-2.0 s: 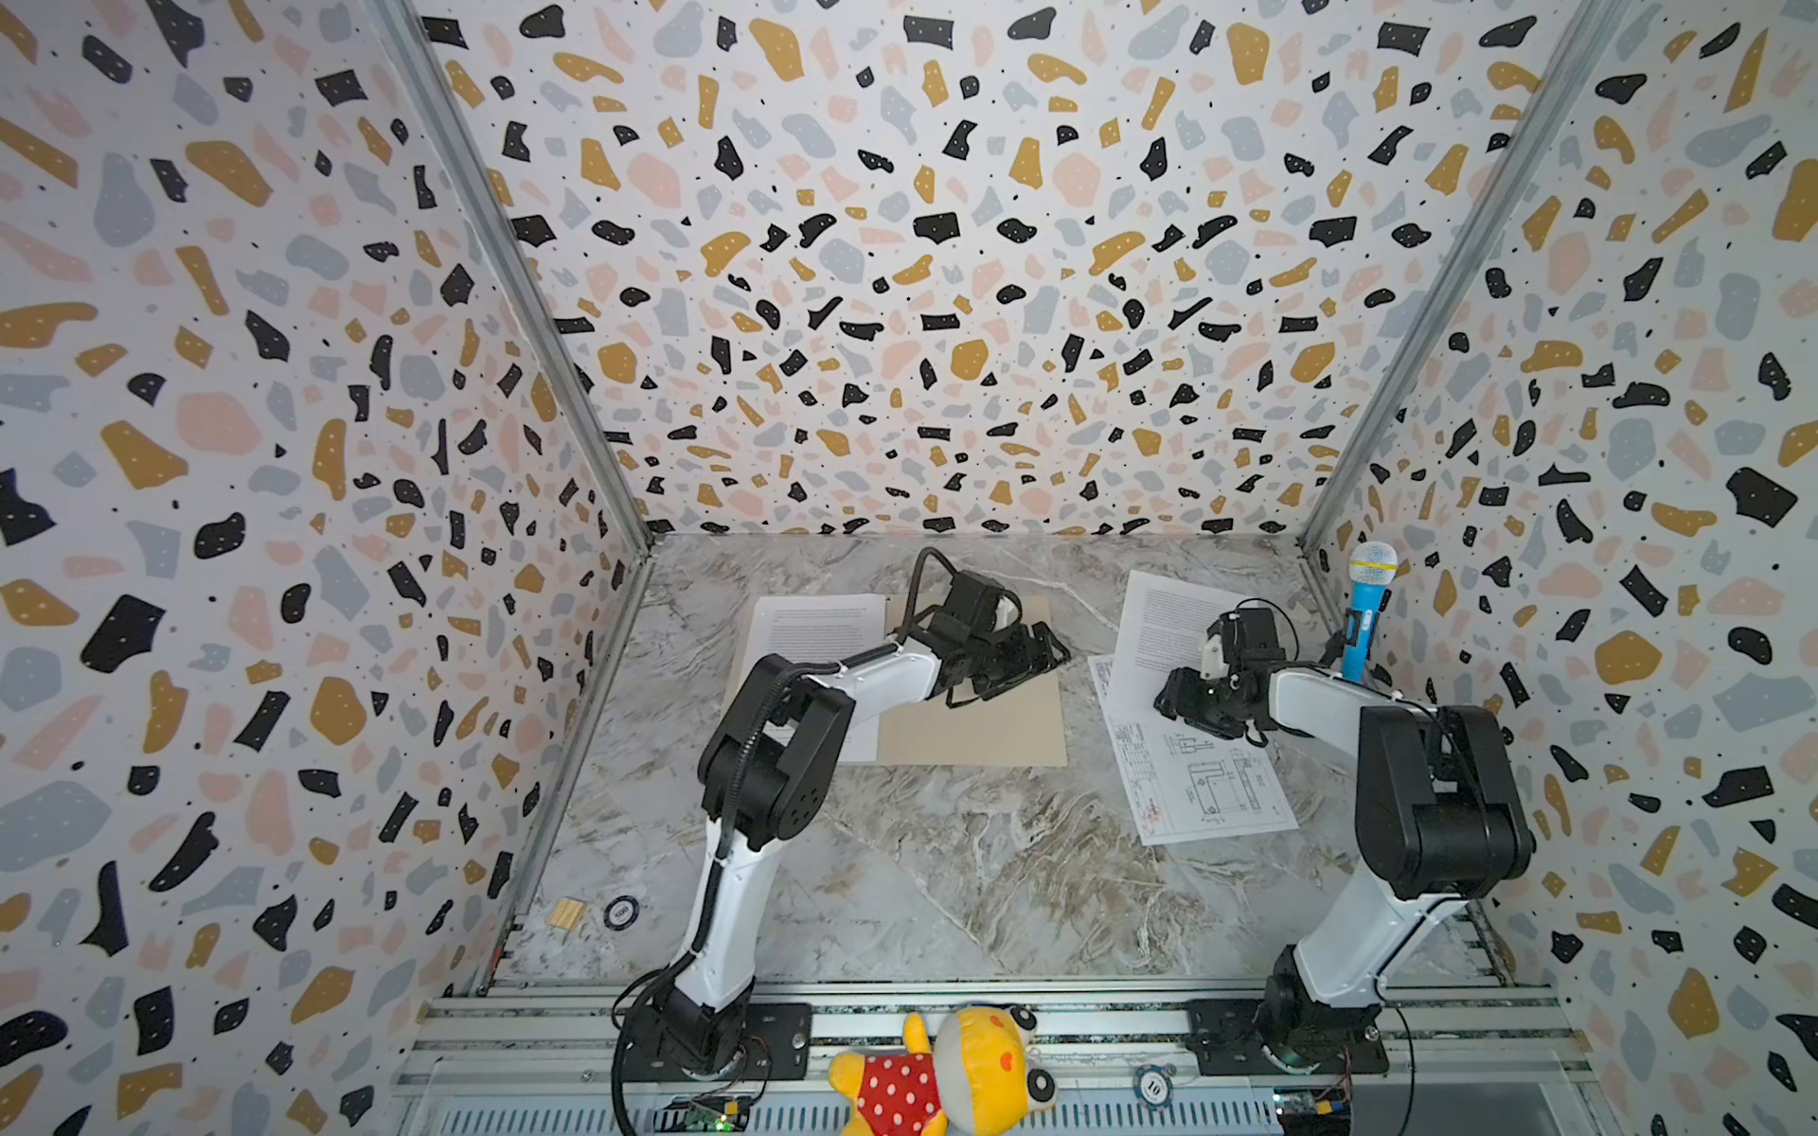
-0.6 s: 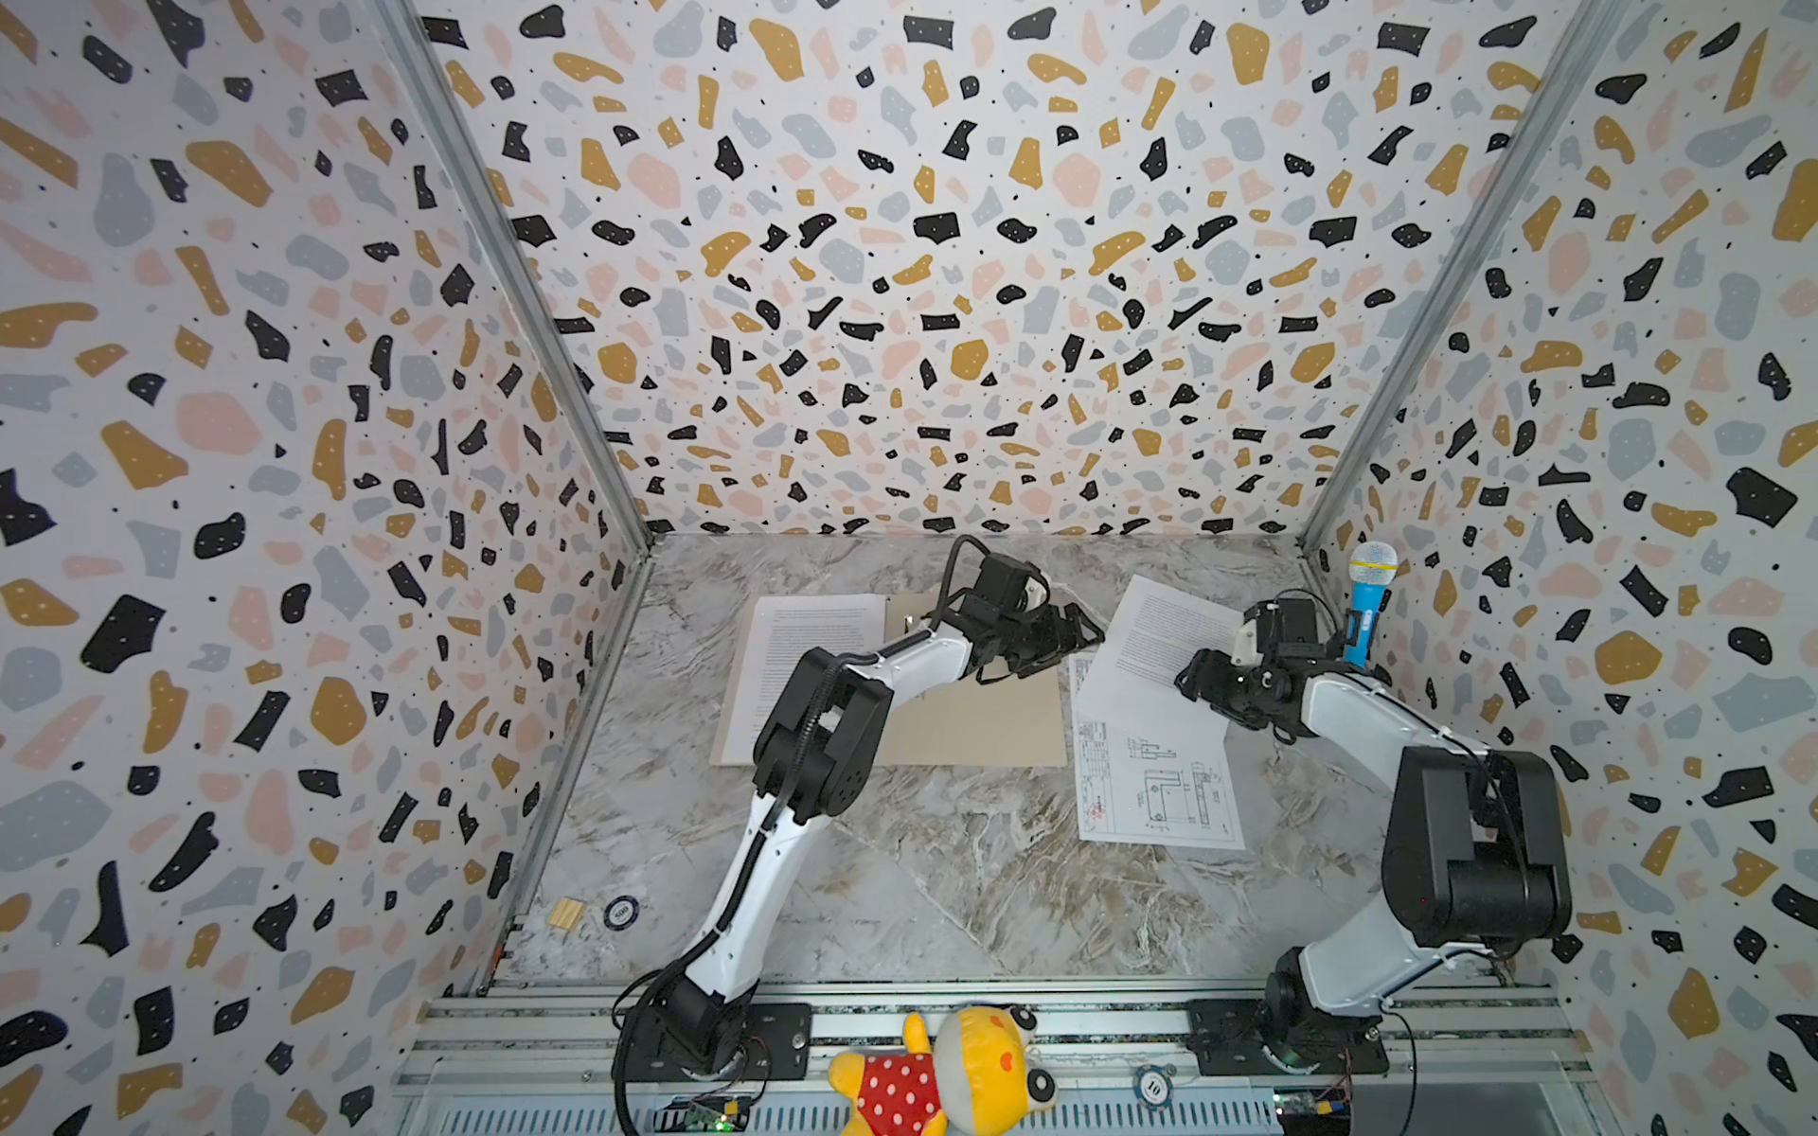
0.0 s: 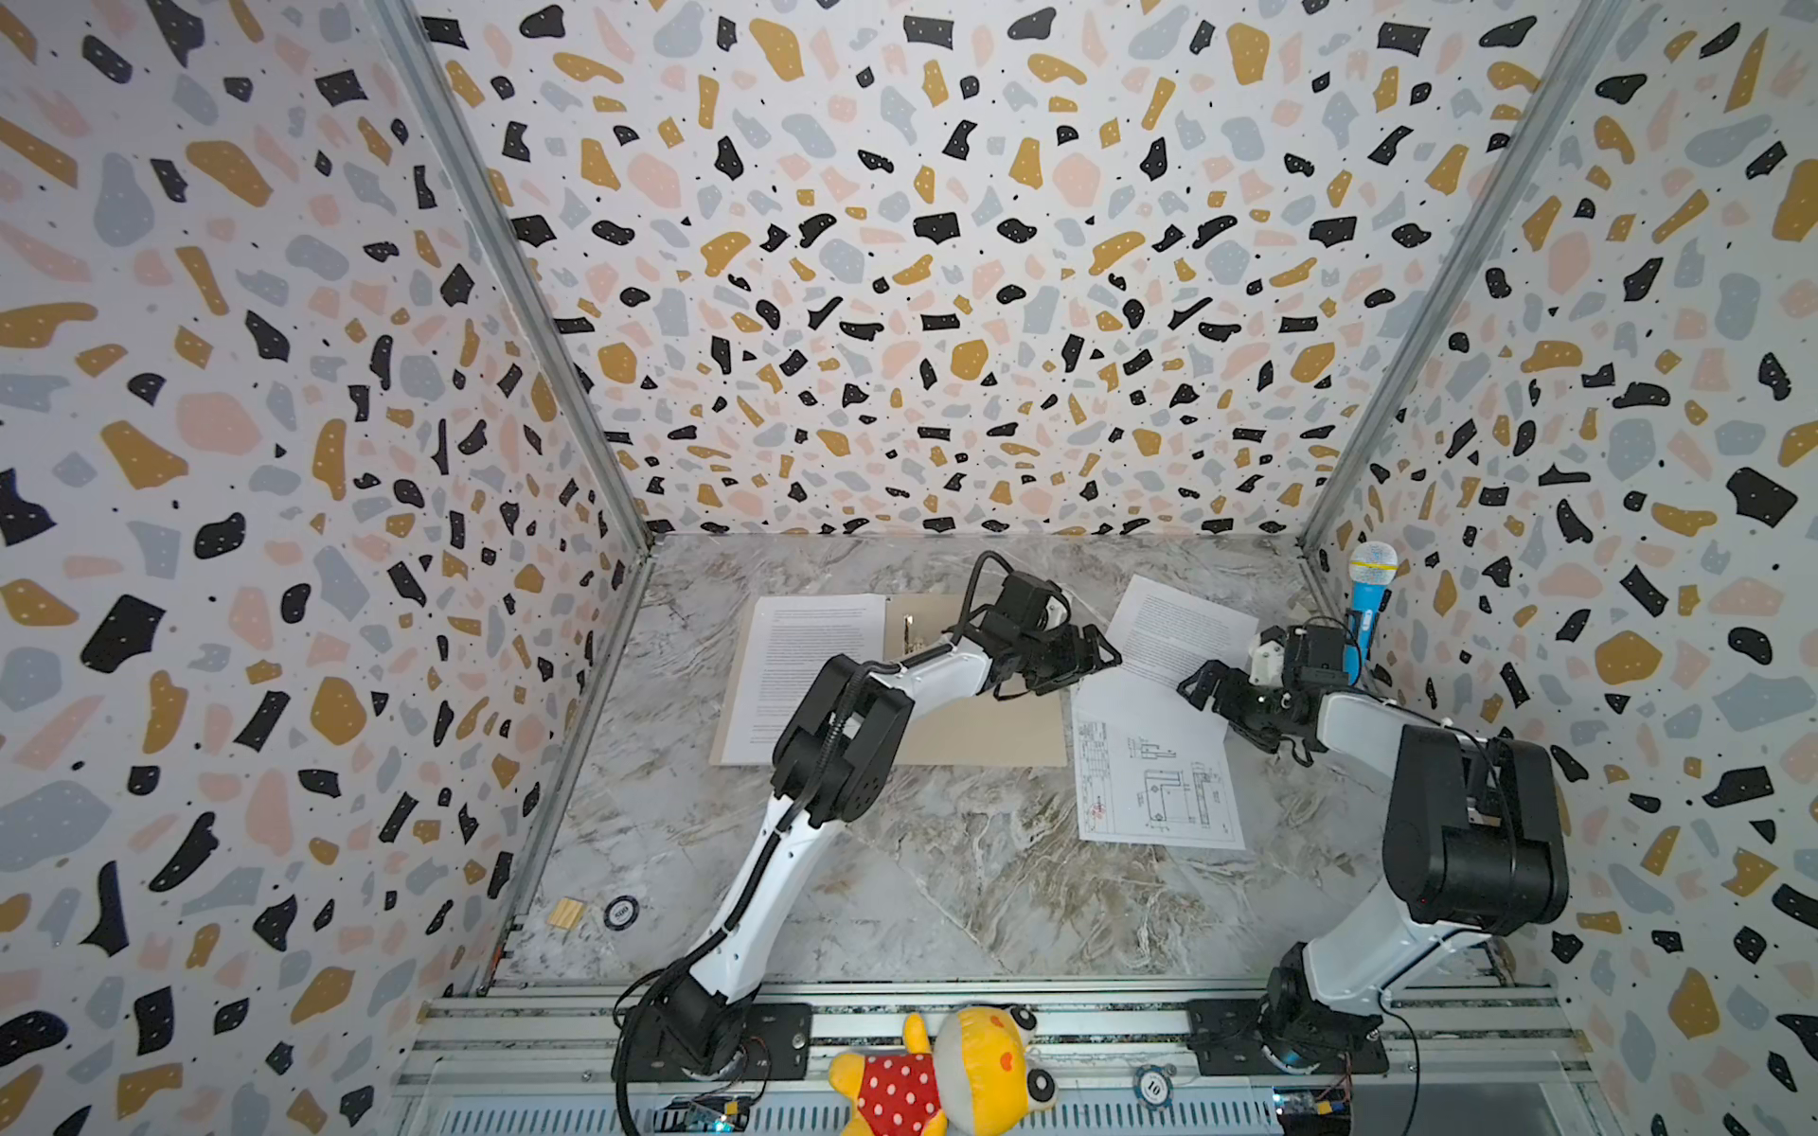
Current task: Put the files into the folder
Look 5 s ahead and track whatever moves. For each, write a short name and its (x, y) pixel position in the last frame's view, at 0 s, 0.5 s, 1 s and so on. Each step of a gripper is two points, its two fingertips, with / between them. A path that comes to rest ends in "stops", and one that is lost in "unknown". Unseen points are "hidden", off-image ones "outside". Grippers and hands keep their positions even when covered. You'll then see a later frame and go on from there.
robot's right gripper: (1183, 684)/(1231, 714) (1187, 686)/(1234, 718) (1197, 687)/(1243, 719) (1190, 676)/(1230, 705) (1180, 677)/(1214, 709) (1175, 679)/(1204, 713) (1174, 680)/(1203, 714) (1174, 681)/(1203, 715) (1183, 679)/(1213, 715) (1180, 720)/(1205, 758) (1177, 729)/(1197, 767)

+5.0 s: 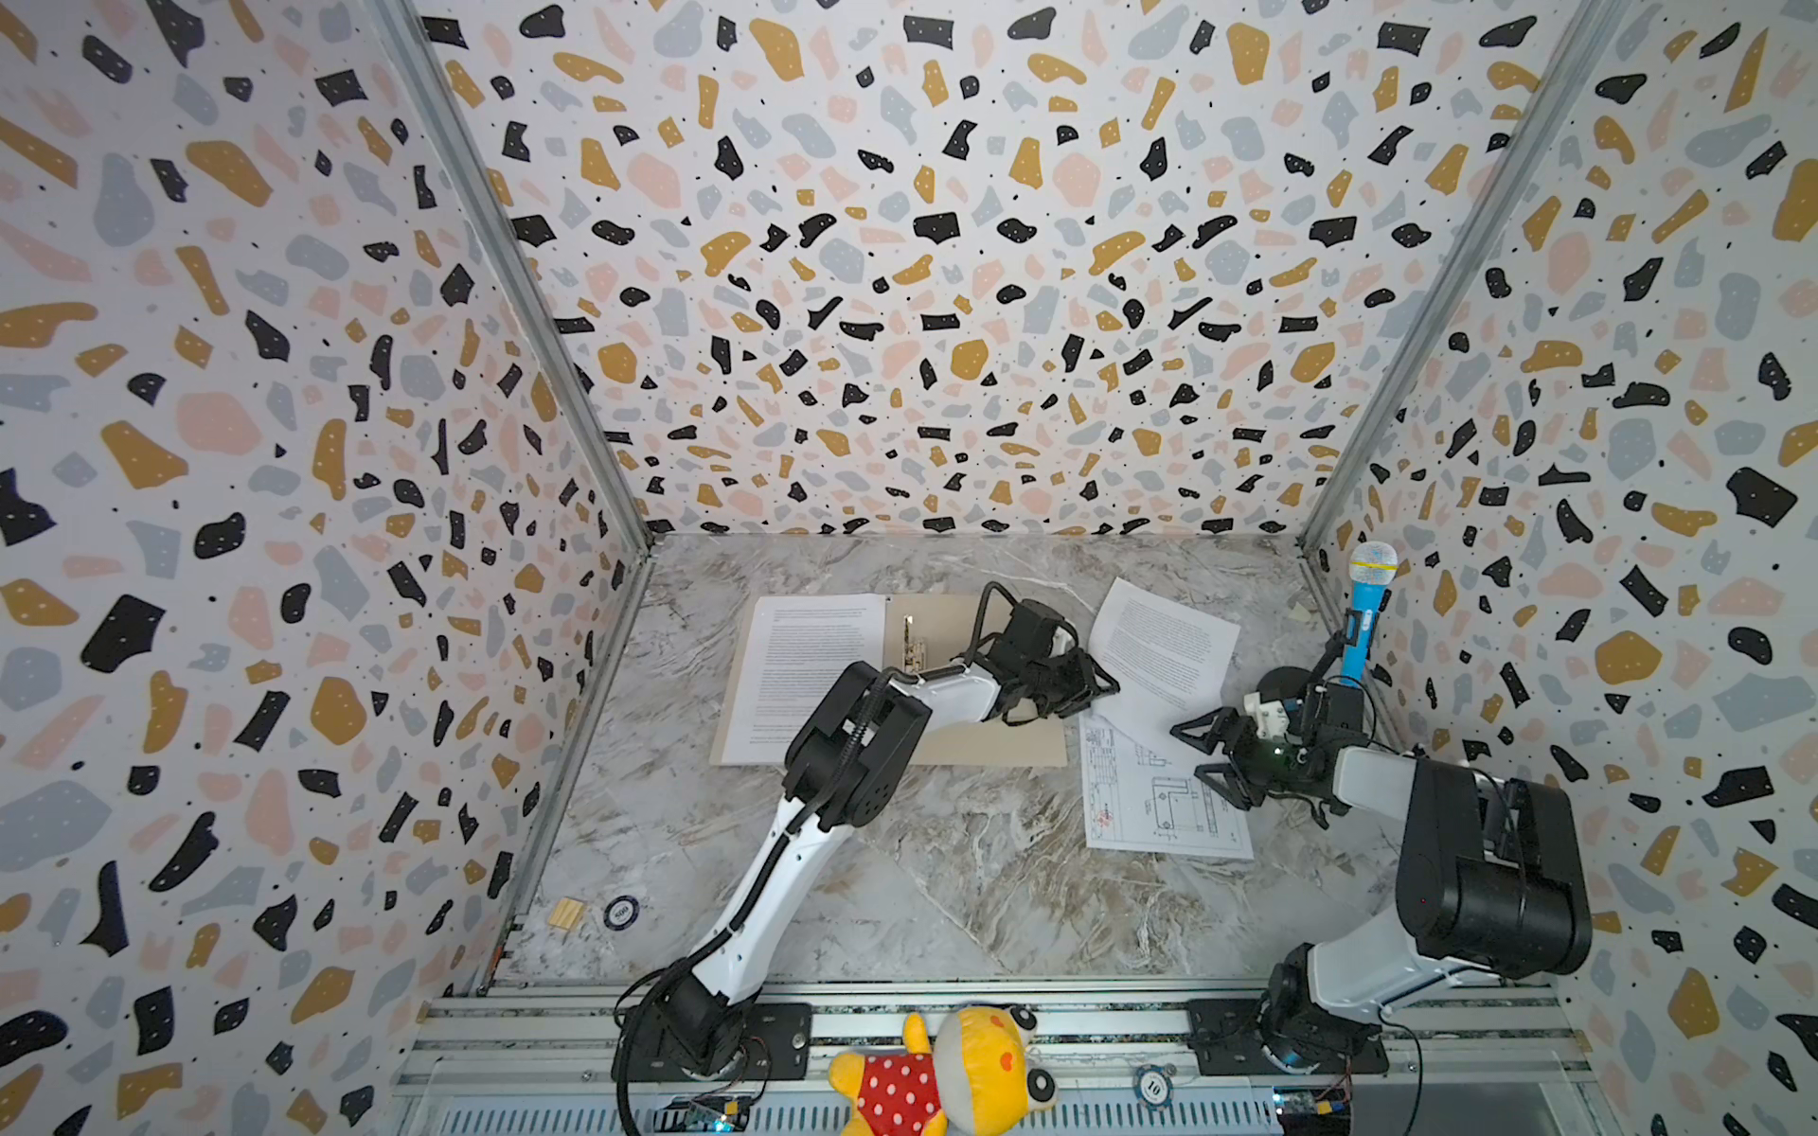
white sheet with printed text: (1162, 667) (1162, 667) (1159, 667) (1156, 665) (1151, 651) (1092, 615) (978, 597) (937, 645) (957, 655) (976, 665) (985, 672)
robot's left gripper: (1106, 700)/(1123, 689) (1107, 700)/(1124, 689) (1107, 700)/(1123, 690) (1106, 700)/(1122, 689) (1103, 695)/(1130, 674) (966, 610)/(1001, 573) (824, 636)/(857, 592) (825, 667)/(858, 623) (827, 675)/(859, 631) stops
robot's right gripper: (1177, 729)/(1197, 767) (1176, 721)/(1192, 757) (1178, 728)/(1190, 760) (1187, 726)/(1194, 744) (1197, 698)/(1197, 698) (1090, 562)/(1090, 562) (976, 513)/(976, 513) (996, 684)/(997, 684) (1012, 702)/(1012, 702) (1026, 711)/(1026, 711) (1034, 713)/(1034, 713)

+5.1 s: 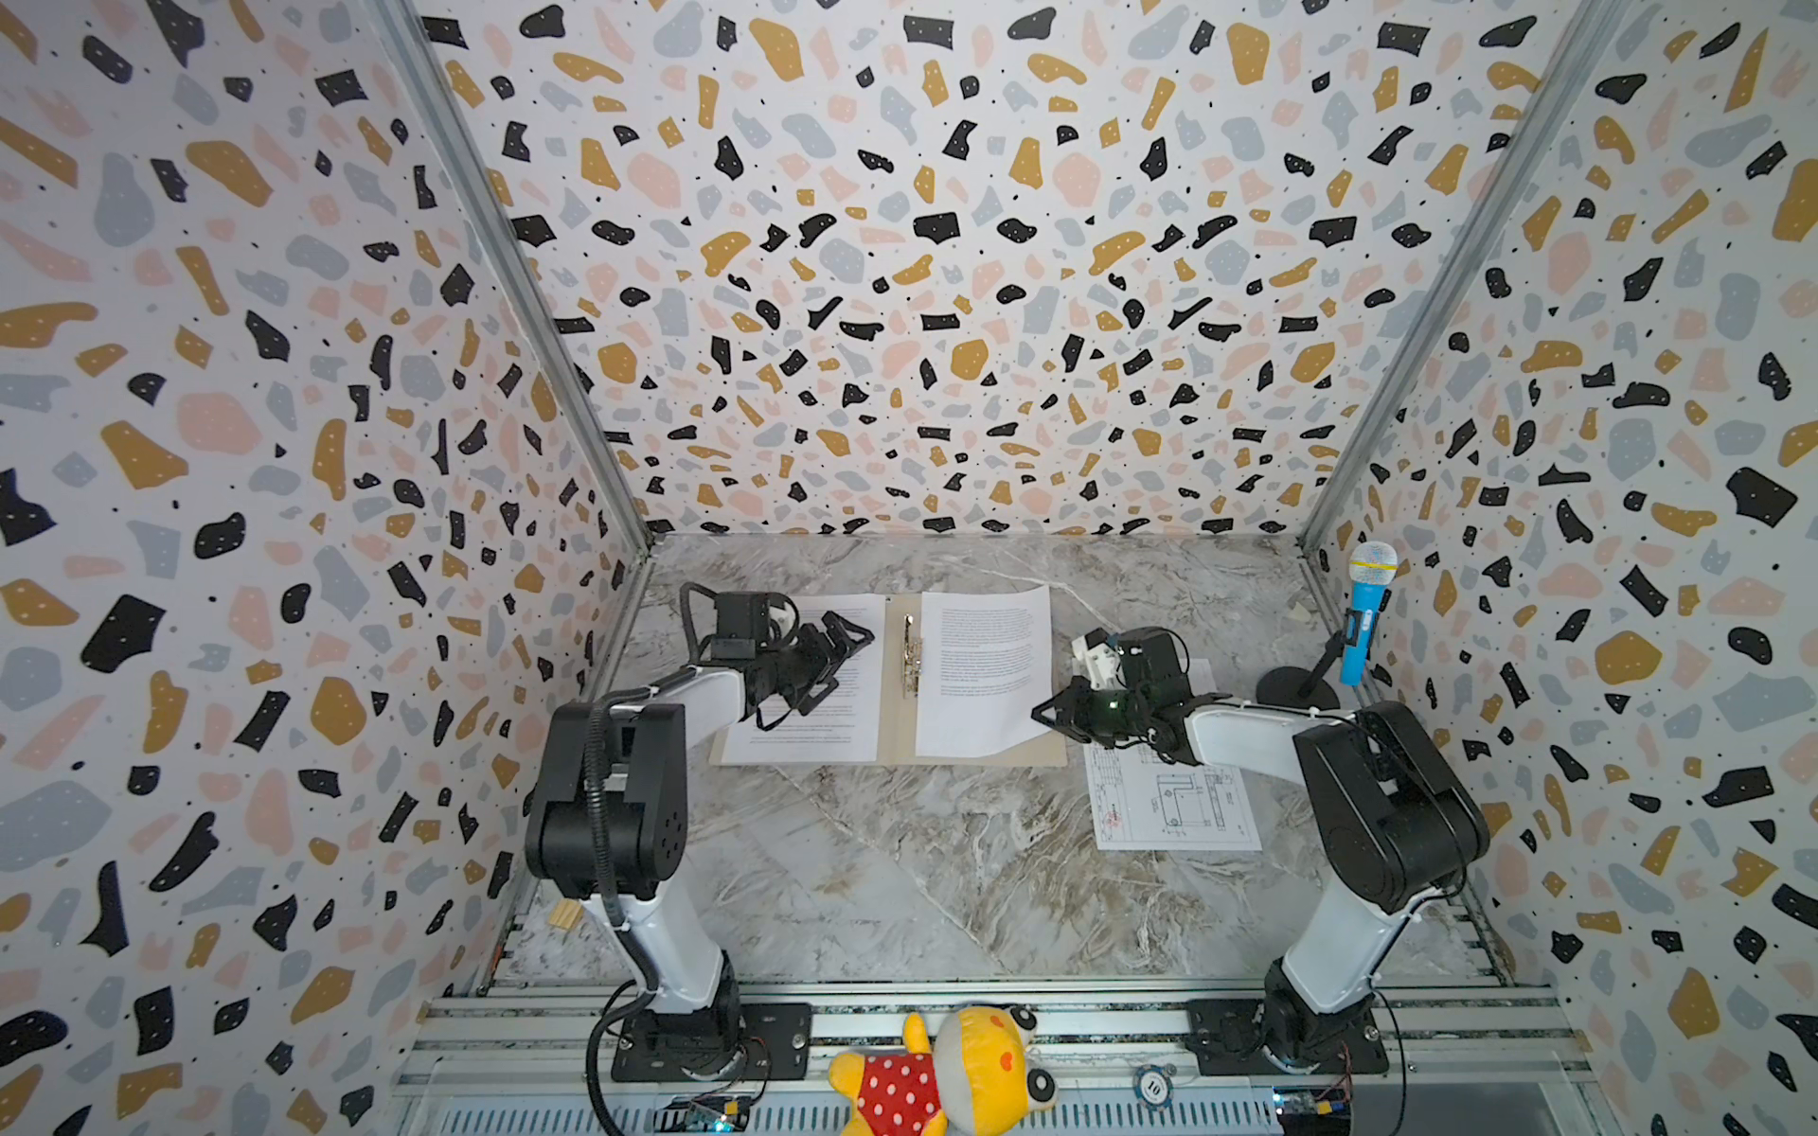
robot's left gripper: (837, 680)/(869, 637) (838, 680)/(870, 636) (838, 679)/(870, 636) (832, 683)/(867, 639) (859, 674)/(901, 634) (945, 677)/(995, 646) (1004, 716)/(1061, 691) (1063, 735)/(1125, 719) (1088, 759)/(1152, 751) stops
robot's right gripper: (1034, 712)/(1034, 713) (1029, 715)/(1030, 715) (1029, 715)/(1029, 715) (1028, 715)/(1049, 728) (1070, 700)/(1108, 719) (1149, 708)/(1204, 728) (1189, 738)/(1247, 765) (1193, 748)/(1250, 776) (1207, 748)/(1264, 780) (1206, 753)/(1260, 786) (1201, 753)/(1250, 786)

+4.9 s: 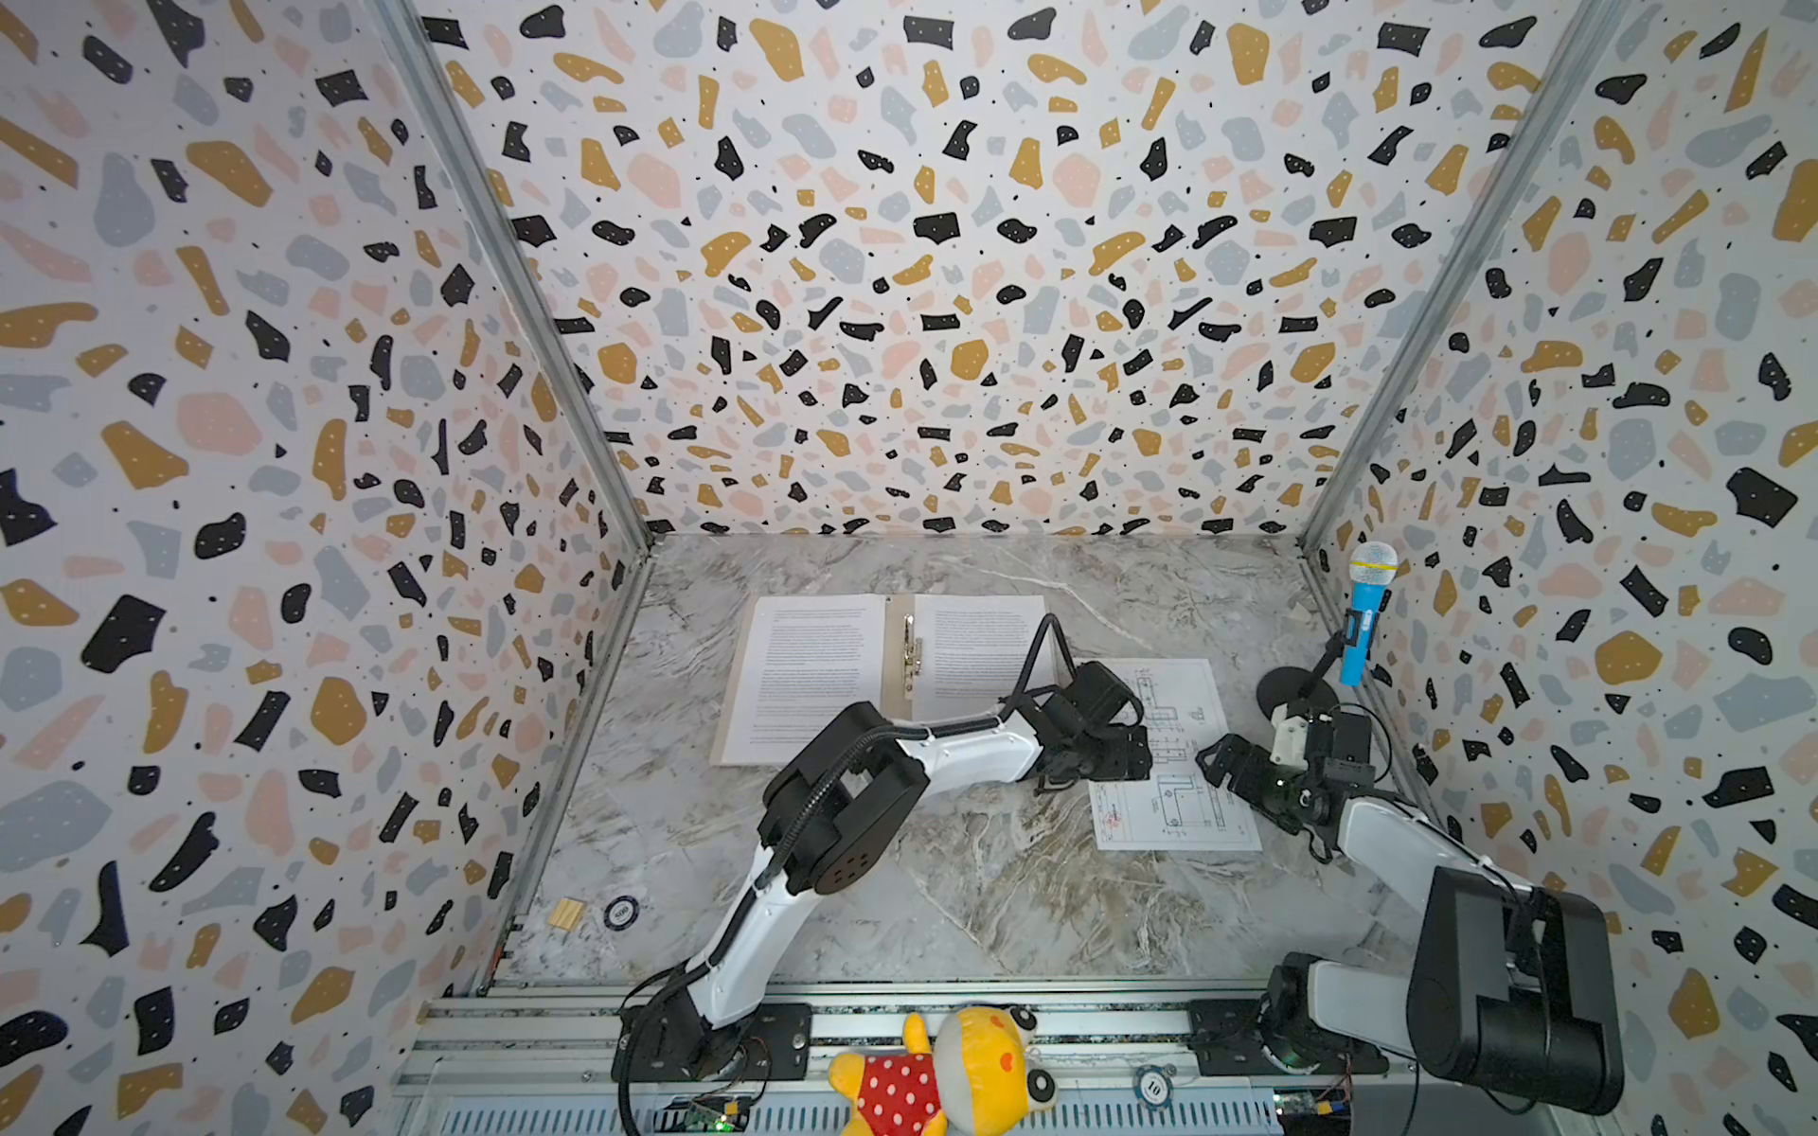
robot's left gripper: (1092, 766)/(1153, 763) (1102, 767)/(1163, 762) (1114, 765)/(1170, 751) (1109, 761)/(1164, 745) (1098, 767)/(1155, 750) (1105, 852)/(1159, 824) (1128, 853)/(1168, 813) (1146, 853)/(1172, 809) (1141, 847)/(1159, 805) (1134, 836)/(1146, 800) (1129, 828)/(1139, 799)
robot's right gripper: (1202, 754)/(1251, 787) (1194, 753)/(1234, 785) (1186, 759)/(1217, 790) (1189, 772)/(1209, 795) (1188, 782)/(1203, 804) (1188, 780)/(1200, 804) (1174, 778)/(1186, 801) stops

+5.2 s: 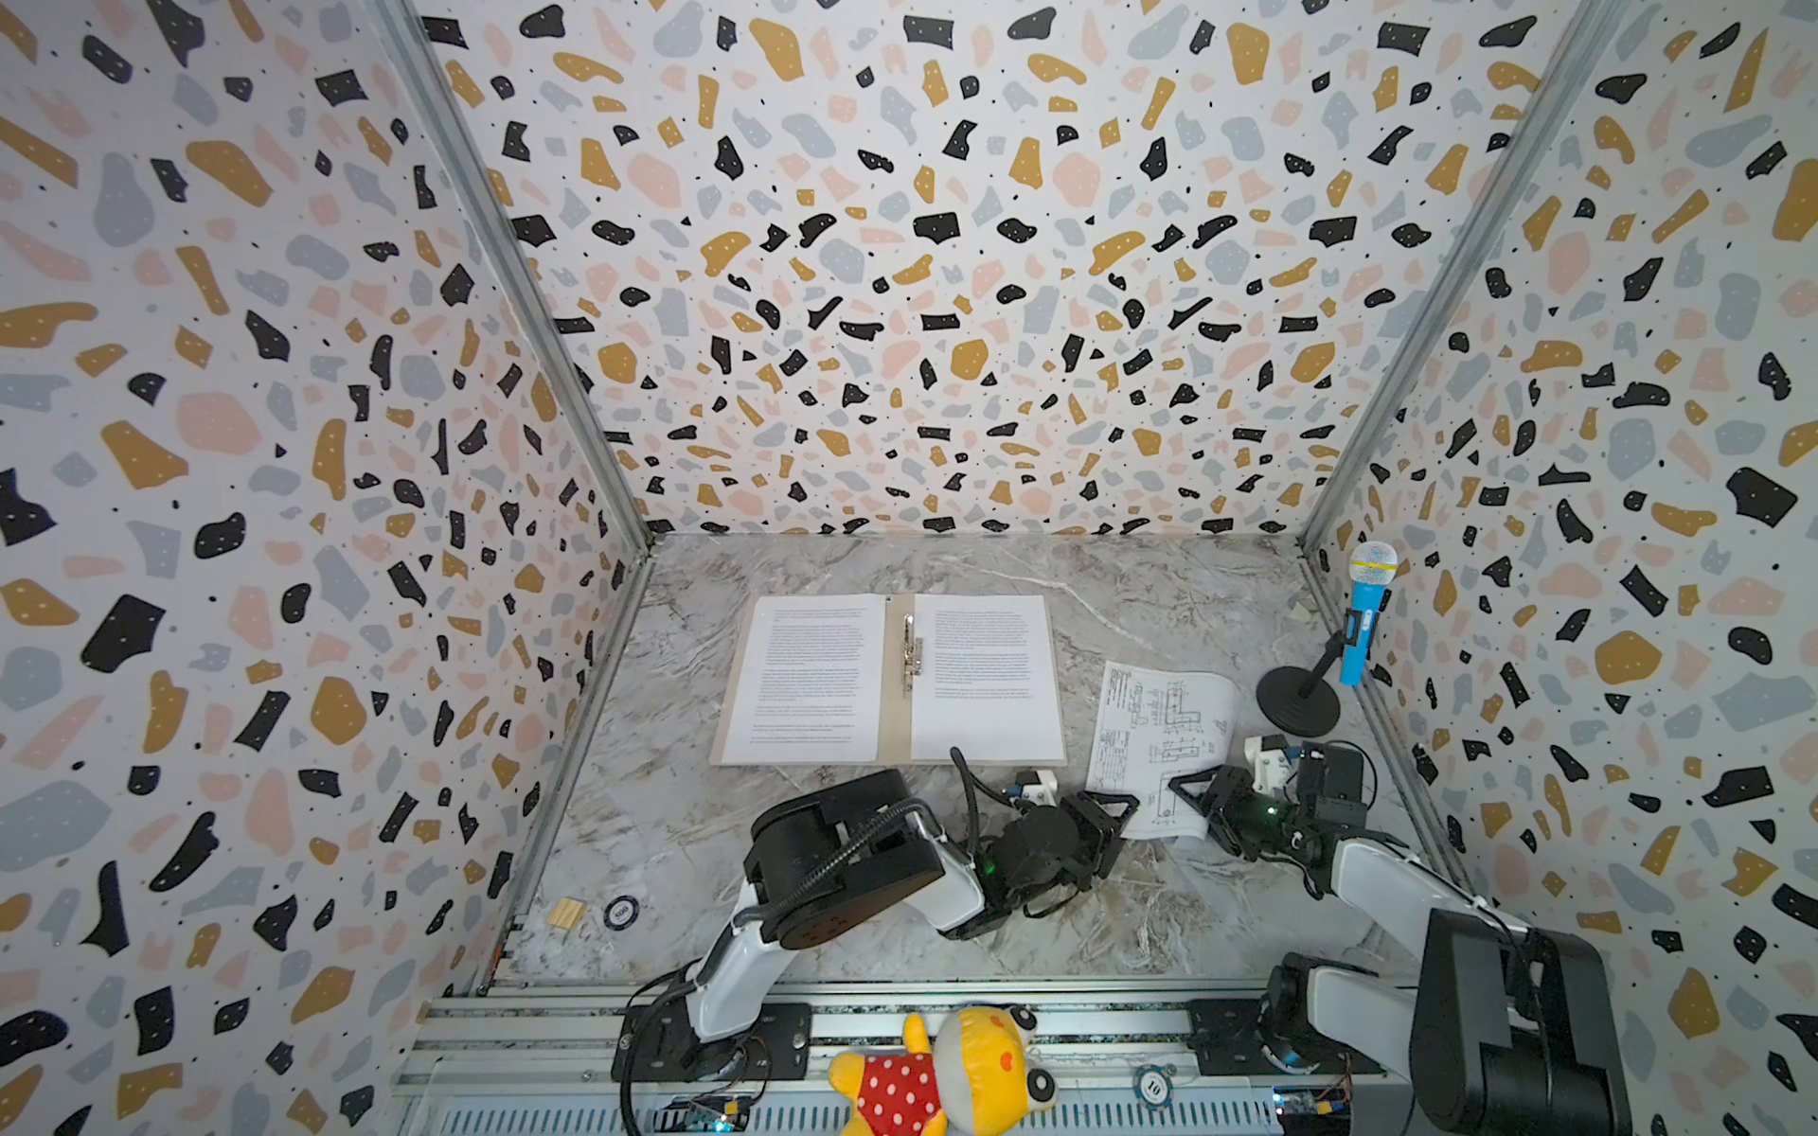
white sheet with technical drawings: (1159, 750) (1159, 750) (1165, 751) (1170, 753) (1160, 757) (1150, 758) (1147, 750) (1137, 729) (1097, 651) (972, 579) (1003, 681)
robot's left gripper: (1129, 825)/(1137, 800) (1129, 816)/(1132, 803) (1130, 809)/(1131, 807) (1136, 792)/(1136, 791) (1125, 768)/(1125, 767) (1119, 787)/(1119, 786) (1103, 801)/(1107, 792) (1045, 785)/(1071, 742) (897, 691)/(940, 644) (828, 701)/(872, 655) (835, 716)/(879, 672)
robot's right gripper: (1173, 782)/(1188, 804) (1173, 782)/(1188, 805) (1172, 784)/(1188, 808) (1172, 778)/(1194, 813) (1185, 768)/(1202, 811) (1186, 780)/(1194, 809) (1189, 787)/(1190, 791) (1176, 738)/(1176, 739) (1085, 627)/(1085, 627) (997, 551)/(997, 551) (1041, 675)/(1041, 675)

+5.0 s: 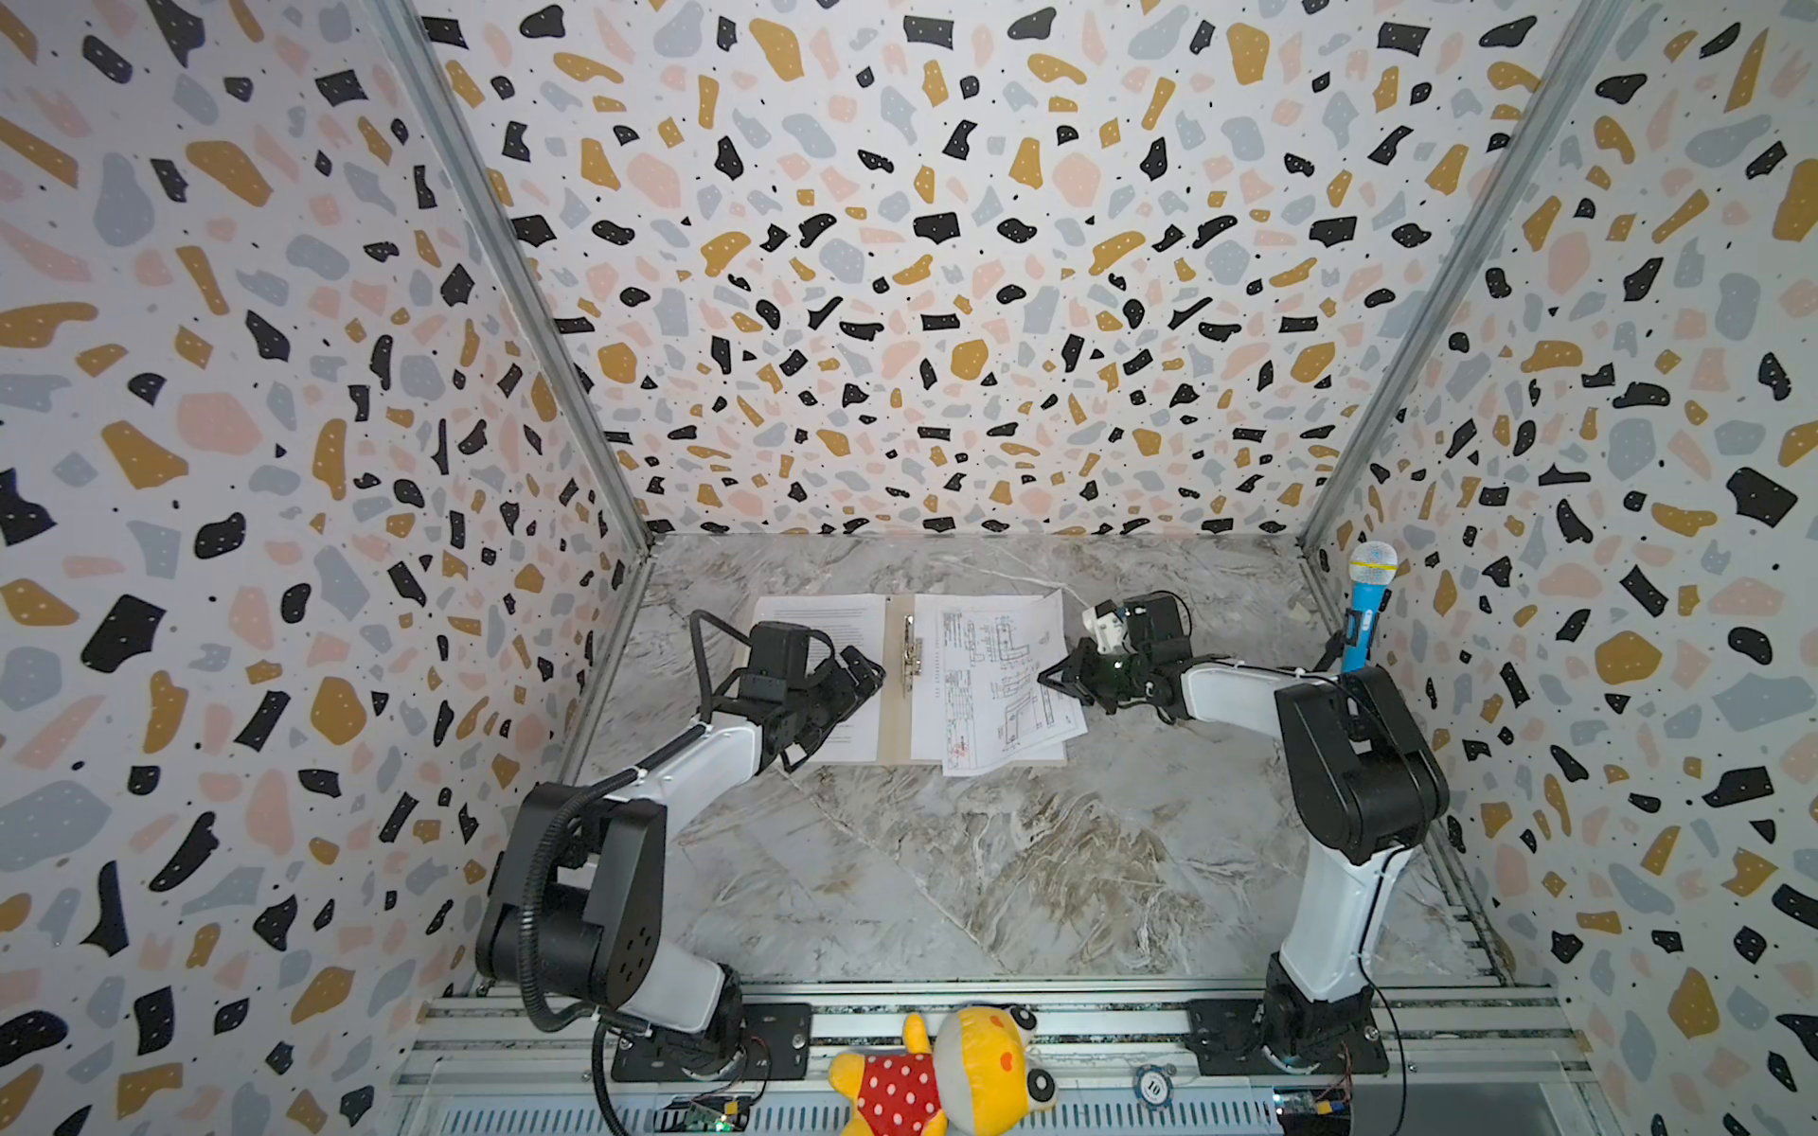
robot's left gripper: (835, 716)/(879, 672) (835, 721)/(879, 676) (836, 721)/(880, 676) (836, 725)/(879, 680) (835, 727)/(879, 683) (835, 729)/(879, 684) (835, 729)/(879, 684) (845, 710)/(888, 666) (871, 679)/(910, 641) (894, 675)/(930, 639) (911, 674)/(948, 638)
robot's right gripper: (1041, 675)/(1041, 675) (1029, 666)/(1029, 666) (1021, 672)/(1021, 672) (1019, 676)/(1019, 676) (1019, 675)/(1020, 675) (1019, 675)/(1021, 677) (1011, 667)/(1033, 689) (1026, 674)/(1059, 701) (1049, 678)/(1083, 704) (1074, 675)/(1106, 703) (1082, 676)/(1114, 704)

